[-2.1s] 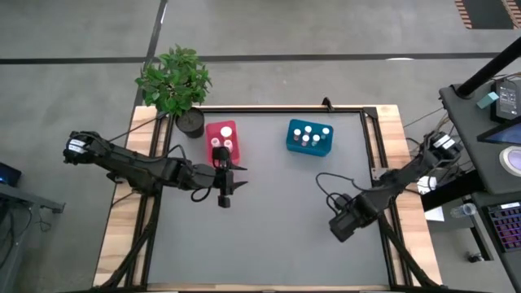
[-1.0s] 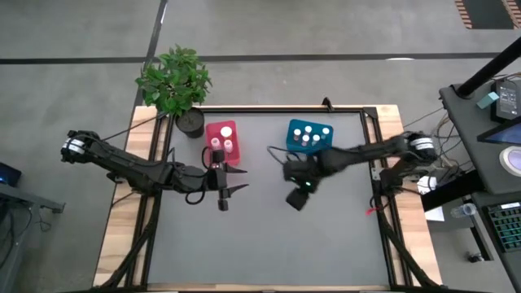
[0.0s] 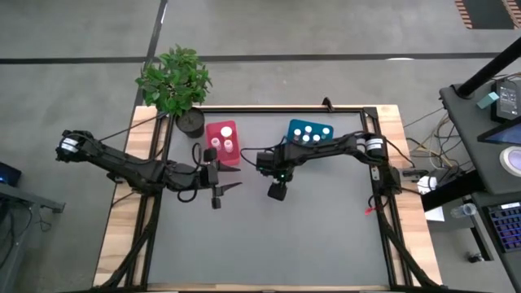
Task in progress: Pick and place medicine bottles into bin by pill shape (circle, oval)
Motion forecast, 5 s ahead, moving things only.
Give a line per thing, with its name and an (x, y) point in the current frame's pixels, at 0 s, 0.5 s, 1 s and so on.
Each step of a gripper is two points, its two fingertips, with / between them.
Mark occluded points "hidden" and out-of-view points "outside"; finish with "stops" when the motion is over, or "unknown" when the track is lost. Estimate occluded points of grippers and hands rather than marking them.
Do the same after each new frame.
robot's left gripper: (240, 171)/(242, 181) (241, 170)/(242, 181) (257, 178)/(259, 188) (276, 181)/(278, 191) (279, 174)/(283, 190) (278, 180)/(281, 190) (268, 170)/(271, 176) (229, 145)/(235, 149) (219, 146)/(225, 148) stops
robot's right gripper: (279, 190)/(283, 179) (281, 182)/(285, 169) (286, 181)/(286, 168) (303, 168)/(302, 154) (308, 169)/(308, 154) (307, 167)/(308, 152) stops

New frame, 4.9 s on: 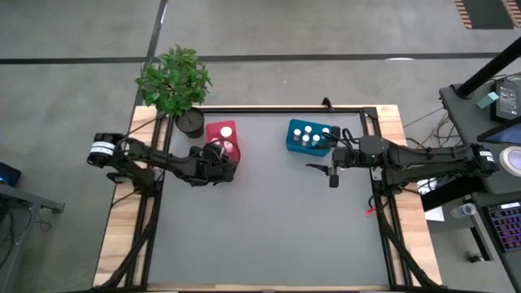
robot's left gripper: (219, 147)/(225, 150) (218, 147)/(227, 150) (225, 154)/(232, 162) (223, 160)/(224, 172) (219, 159)/(220, 172) (209, 159)/(211, 169) (200, 159)/(200, 163) (201, 161)/(201, 164) (206, 165)/(206, 168) stops
robot's right gripper: (307, 163)/(307, 149) (307, 163)/(307, 150) (307, 164)/(308, 151) (306, 165)/(306, 152) (307, 166)/(307, 153) (316, 163)/(317, 152) (326, 163)/(327, 153) (331, 165)/(331, 155) (329, 169)/(329, 159) stops

